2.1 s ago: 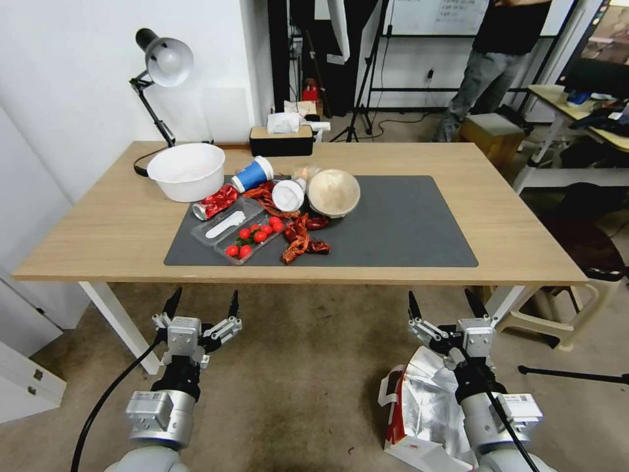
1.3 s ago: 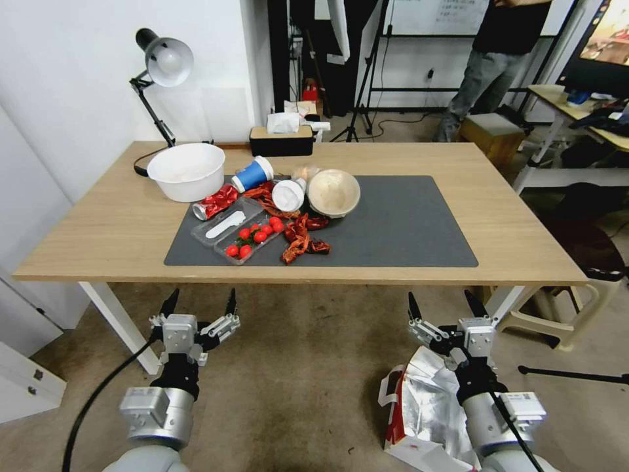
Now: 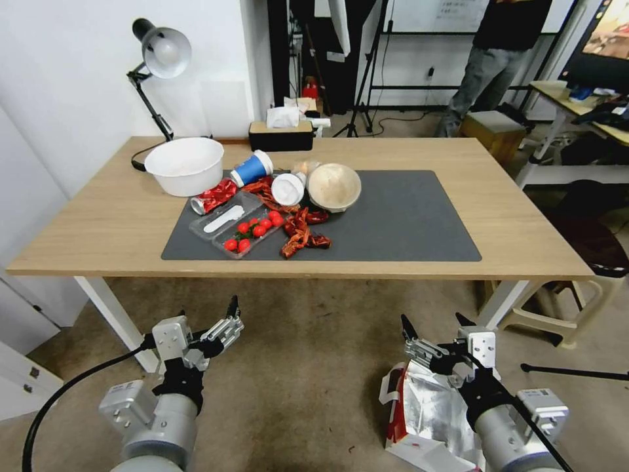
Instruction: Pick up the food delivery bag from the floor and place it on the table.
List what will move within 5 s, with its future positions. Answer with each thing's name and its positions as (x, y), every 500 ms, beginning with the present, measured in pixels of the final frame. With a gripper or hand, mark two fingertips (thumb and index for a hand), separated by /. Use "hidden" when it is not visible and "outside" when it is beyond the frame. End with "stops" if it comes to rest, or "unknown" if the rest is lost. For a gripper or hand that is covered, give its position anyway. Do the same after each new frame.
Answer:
red and white delivery bag: (439, 415) (440, 413) (442, 410) (444, 408) (446, 405) (448, 403) (450, 400) (453, 398) (455, 396) (458, 393) (461, 391)

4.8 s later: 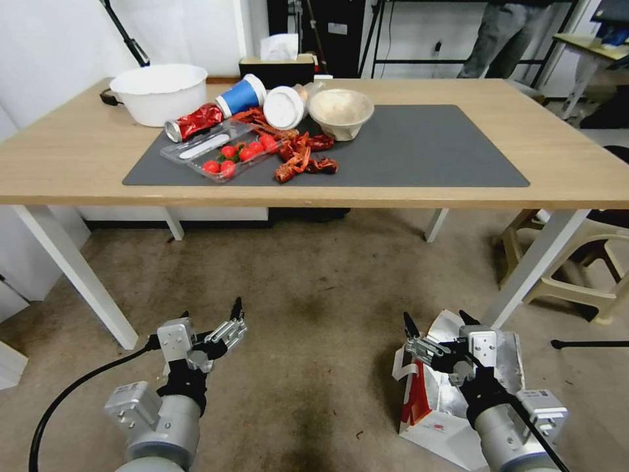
red and white delivery bag: (460, 391) (463, 389) (467, 387) (471, 385) (474, 383) (478, 380) (481, 378) stops
robot's right gripper: (461, 312)/(407, 314) (463, 313)/(409, 314) (464, 313)/(410, 314) (464, 312)/(410, 314) (465, 313)/(410, 314) (465, 314)/(411, 315) (465, 315)/(411, 316) (466, 315)/(411, 317) (466, 316)/(412, 318) (482, 306)/(426, 307) (563, 297)/(504, 300)

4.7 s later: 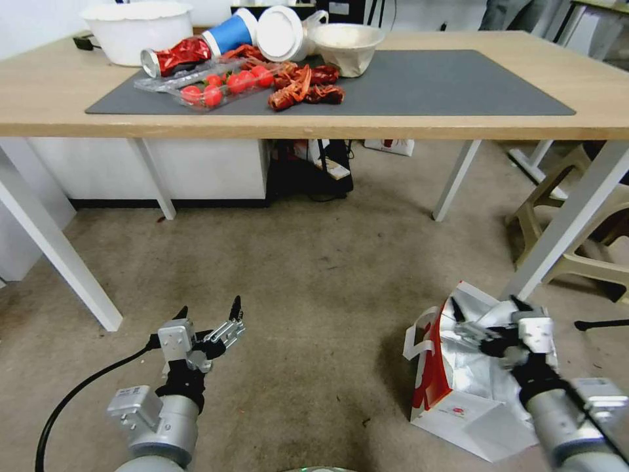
red and white delivery bag: (485, 376) (485, 376) (485, 376) (485, 376) (488, 376) (488, 373) (484, 363) (469, 362) (446, 376) (439, 391) (435, 399)
robot's left gripper: (190, 308)/(240, 298) (192, 310)/(242, 300) (197, 311)/(246, 302) (195, 313)/(244, 303) (191, 313)/(240, 303) (193, 311)/(242, 301) (188, 309)/(238, 299) (181, 307)/(231, 296) (172, 305)/(223, 293) (165, 305)/(216, 291) (161, 306)/(213, 291)
robot's right gripper: (518, 296)/(459, 298) (579, 303)/(521, 307) (580, 310)/(525, 315) (567, 316)/(518, 320) (542, 331)/(516, 332) (533, 331)/(531, 331) (512, 297)/(512, 297) (461, 275)/(460, 275) (451, 287)/(451, 288) (466, 312)/(466, 312) (465, 317)/(465, 318)

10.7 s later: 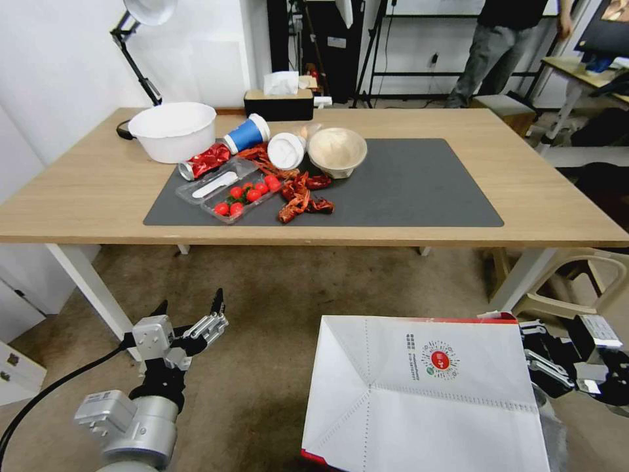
red and white delivery bag: (430, 410) (430, 409) (430, 409) (429, 409) (429, 409) (430, 409) (431, 409) (429, 409) (435, 393) (465, 316) (486, 233)
hand on the left: outside outside (463, 49)/(457, 52) (464, 52)/(458, 55) (466, 57)/(460, 59) (489, 62)/(482, 65) (506, 67)/(498, 70) (480, 69)/(473, 71) (504, 64)/(496, 68) (474, 60)/(468, 63) (500, 32)/(494, 37)
hand on the right: (559, 35)/(562, 40) (544, 43)/(546, 47) (535, 49)/(538, 53) outside outside outside (542, 65)/(544, 69) outside (535, 66)/(538, 70) (524, 65)/(527, 69) outside
robot's right gripper: (465, 334)/(465, 335) (465, 334)/(466, 335) (466, 334)/(466, 334) (466, 333)/(466, 333) (466, 333)/(466, 333) (465, 334)/(465, 335) (466, 334)/(466, 334) (465, 335)/(465, 335) (465, 336)/(465, 336) (485, 281)/(485, 282) (563, 131)/(563, 131)

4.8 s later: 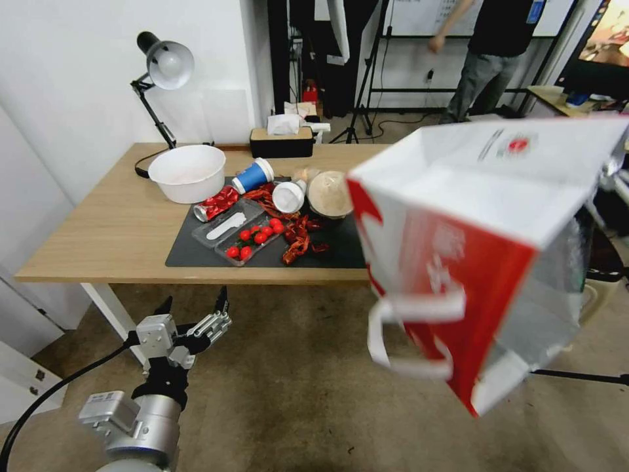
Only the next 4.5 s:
red and white delivery bag: (482, 247) (493, 213) (501, 209) (505, 198) (504, 189) (486, 188) (468, 187) stops
hand on the left: (438, 49)/(431, 52) (592, 7)/(587, 14) (437, 43)/(432, 49) outside outside outside (564, 4)/(561, 12) (503, 29)/(499, 34) (515, 26)/(512, 31) (549, 7)/(546, 14)
hand on the right: outside (593, 3)/(597, 8) outside outside outside outside outside outside outside (549, 13)/(551, 21)
robot's right gripper: (543, 180)/(543, 180) (564, 126)/(563, 126) (575, 145)/(575, 144) (586, 135)/(586, 135) (567, 134)/(567, 134) (550, 143)/(546, 141) (557, 133)/(532, 121) (554, 139)/(518, 122) (553, 138)/(513, 129) (534, 152)/(486, 158)

